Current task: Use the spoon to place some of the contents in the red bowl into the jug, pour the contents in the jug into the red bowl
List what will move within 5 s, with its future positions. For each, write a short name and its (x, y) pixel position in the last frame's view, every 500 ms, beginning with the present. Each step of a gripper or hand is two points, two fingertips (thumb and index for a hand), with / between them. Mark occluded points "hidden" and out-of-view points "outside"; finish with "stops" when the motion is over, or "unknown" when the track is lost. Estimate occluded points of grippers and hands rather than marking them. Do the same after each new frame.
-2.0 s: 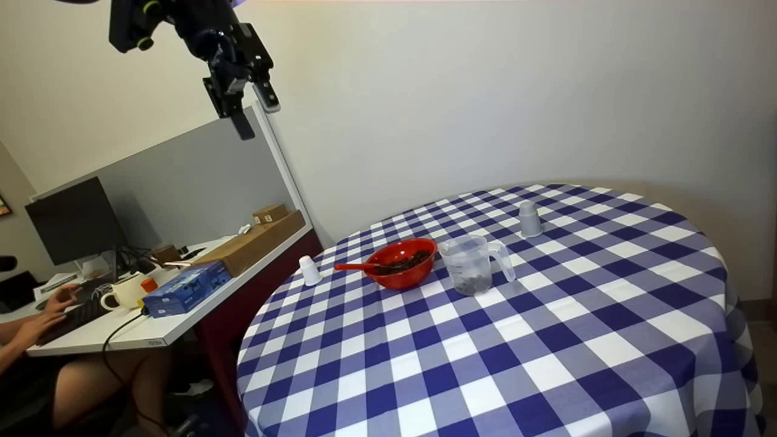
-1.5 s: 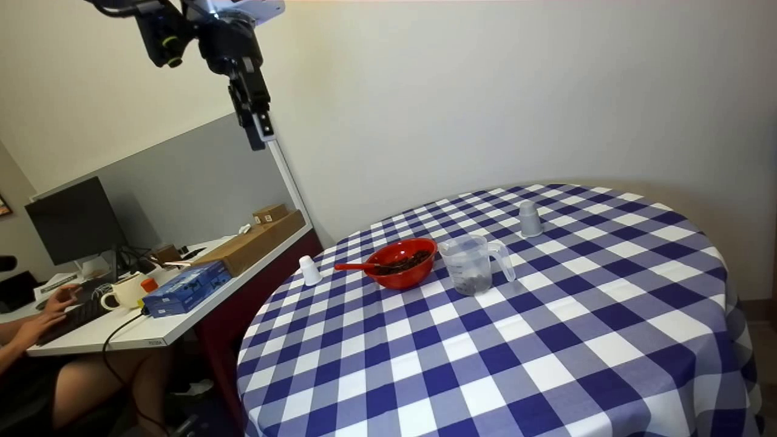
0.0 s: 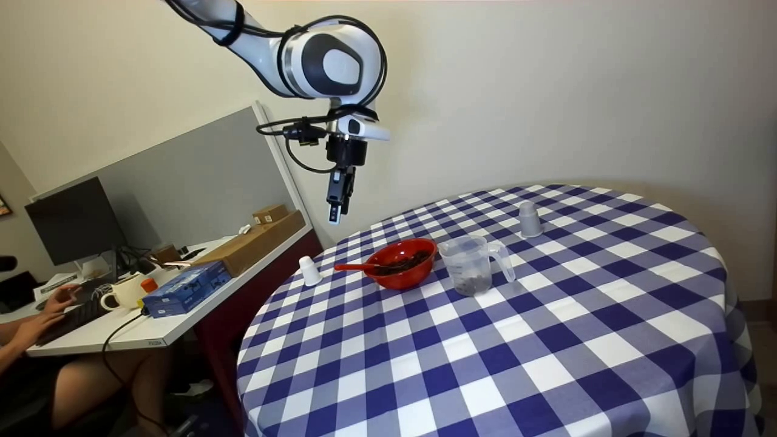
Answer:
red-handled spoon: (370, 266) (370, 266) (370, 266) (370, 265) (369, 265) (369, 265) (361, 261) (356, 258) (359, 261) (362, 264) (365, 267)
hand on the left: (53, 314)/(64, 316) (53, 314)/(64, 315) (53, 314)/(64, 314) (53, 314)/(64, 314) (53, 314)/(64, 314) (53, 314)/(64, 314) (53, 313)/(64, 312) (52, 314)/(62, 314) (59, 311)/(72, 310) (66, 307)/(84, 305) (73, 303)/(93, 301)
hand on the right: (75, 301)/(79, 289) (75, 301)/(79, 289) (75, 301)/(79, 289) (75, 301)/(79, 289) (75, 301)/(79, 289) (75, 301)/(79, 289) (75, 301)/(79, 289) (76, 301)/(81, 291) (79, 301)/(86, 292) (82, 300)/(91, 292) (85, 300)/(96, 293)
gripper: (335, 225)/(343, 216) (333, 253)/(339, 246) (344, 263)/(344, 256) (346, 274)/(345, 267) (344, 278)/(344, 275) (345, 276)/(344, 275) (335, 273)/(335, 271) (332, 268)/(331, 266) (335, 275)/(335, 275) (337, 285)/(337, 286) (341, 279)/(340, 281)

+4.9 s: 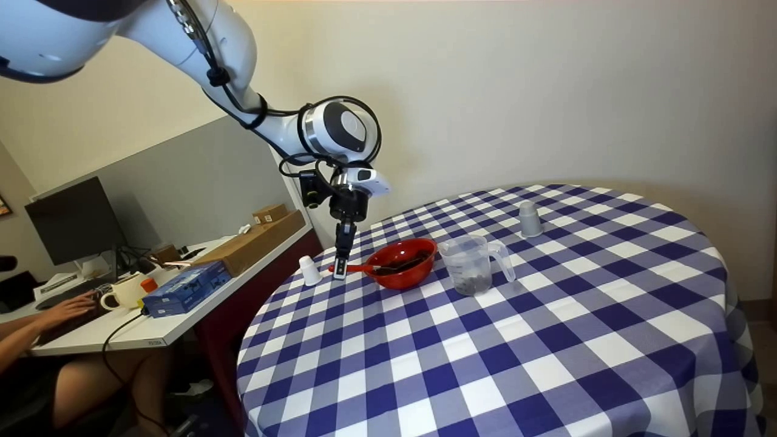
red-handled spoon: (365, 267) (367, 265) (369, 272) (361, 266) (367, 258) (378, 251) (380, 250) (373, 250) (370, 247) (366, 239) (363, 229)
hand on the left: (73, 303)/(93, 301) (73, 303)/(91, 302) (73, 305)/(93, 304) (71, 306)/(90, 305) (62, 309)/(79, 306) (58, 312)/(75, 306) (57, 312)/(75, 306) (57, 312)/(74, 306) (57, 312)/(74, 306) (56, 312)/(71, 308) (54, 313)/(68, 311)
gripper: (340, 281)/(340, 282) (342, 275)/(342, 276) (343, 282)/(342, 283) (332, 274)/(332, 274) (339, 265)/(339, 264) (354, 261)/(354, 259) (355, 259)/(355, 257) (348, 260)/(349, 257) (343, 256)/(344, 253) (338, 249)/(339, 246) (330, 241)/(331, 238)

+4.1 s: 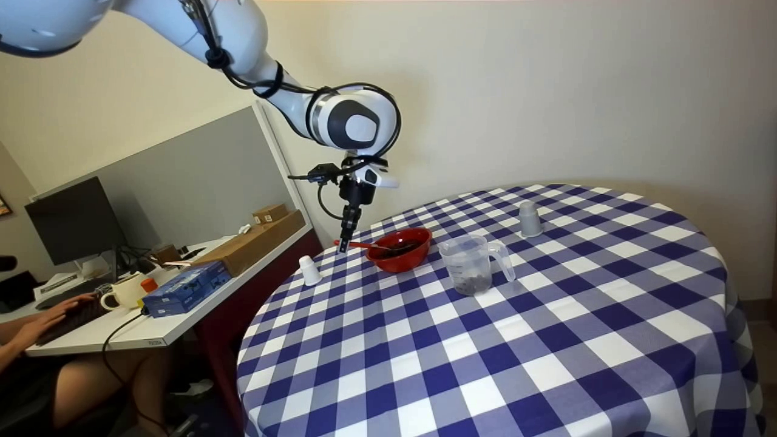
red-handled spoon: (369, 246) (366, 237) (362, 228) (365, 223) (377, 218) (392, 214) (403, 213) (412, 212) (410, 222) stops
hand on the left: (57, 312)/(74, 306) (55, 313)/(71, 309) (54, 313)/(67, 312) (52, 314)/(64, 313) (49, 317)/(63, 315) stops
gripper: (343, 255)/(344, 252) (337, 248)/(338, 245) (329, 240)/(330, 236) (328, 233)/(329, 229) (340, 229)/(341, 225) (354, 225)/(356, 220) (363, 224)/(365, 219) (370, 223)/(372, 218) (366, 232)/(369, 226) stops

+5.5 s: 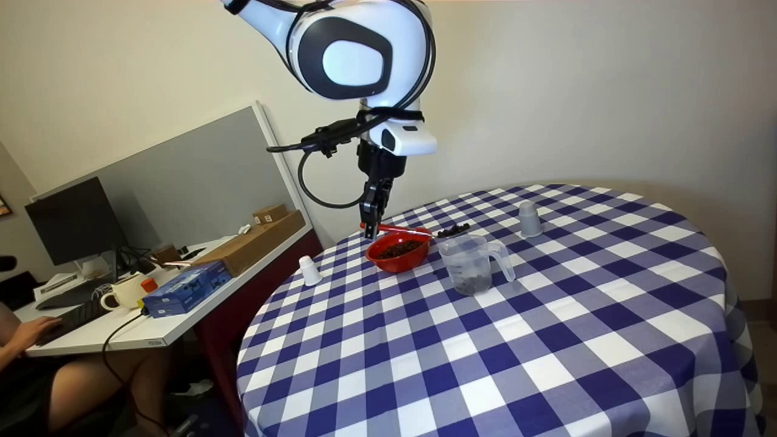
red-handled spoon: (415, 232) (418, 236) (420, 238) (420, 241) (420, 243) (423, 241) (427, 234) (419, 213) (379, 201) (361, 212) (362, 226)
gripper: (371, 242)/(373, 237) (378, 247)/(381, 243) (378, 250)/(381, 246) (378, 252)/(380, 248) (376, 257)/(378, 254) (381, 259)/(383, 257) (385, 255)/(387, 254) (381, 235)/(382, 234) (346, 215)/(346, 214) (325, 222)/(324, 221) (332, 234)/(330, 234)

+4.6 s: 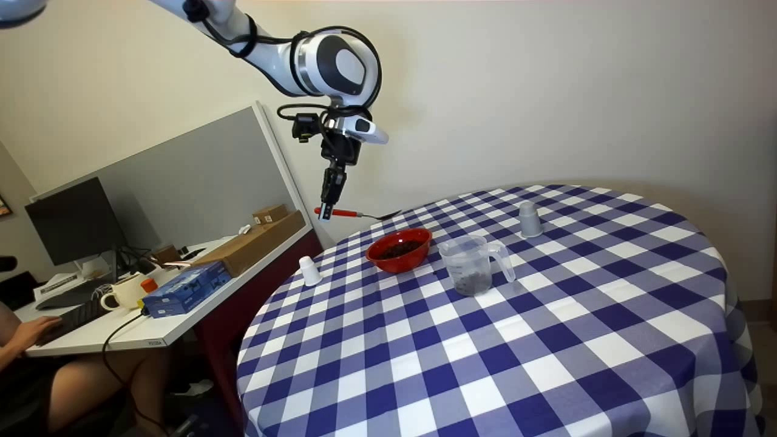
red-handled spoon: (358, 215) (363, 229) (367, 242) (374, 254) stops
gripper: (326, 224)/(325, 223) (333, 238)/(332, 237) (342, 248)/(339, 247) (351, 254)/(347, 252) (358, 248)/(349, 244) (392, 212)/(375, 212) (424, 158)/(394, 167) (472, 123)/(422, 143) (471, 123)/(413, 134) (470, 124)/(410, 134) (471, 123)/(416, 127)

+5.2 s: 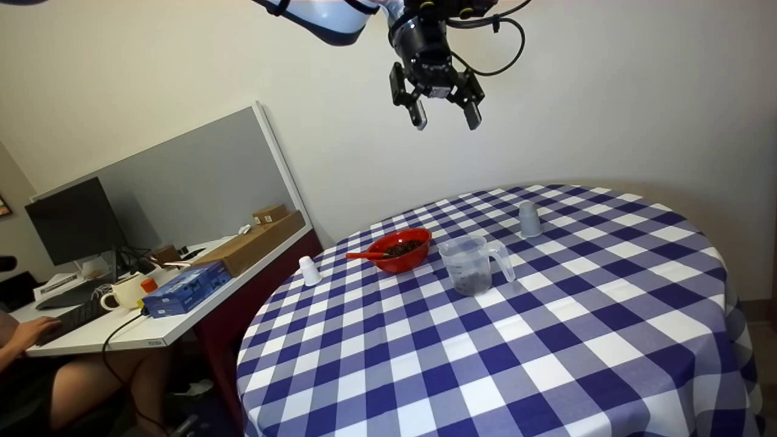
gripper: (478, 127)/(427, 128) (499, 147)/(461, 149) (498, 177)/(464, 182) (504, 209)/(473, 217) (500, 224)/(473, 234) (499, 225)/(473, 237) (495, 236)/(471, 249) (499, 236)/(476, 250) (501, 249)/(478, 263) (503, 260)/(492, 267) (501, 260)/(494, 265)

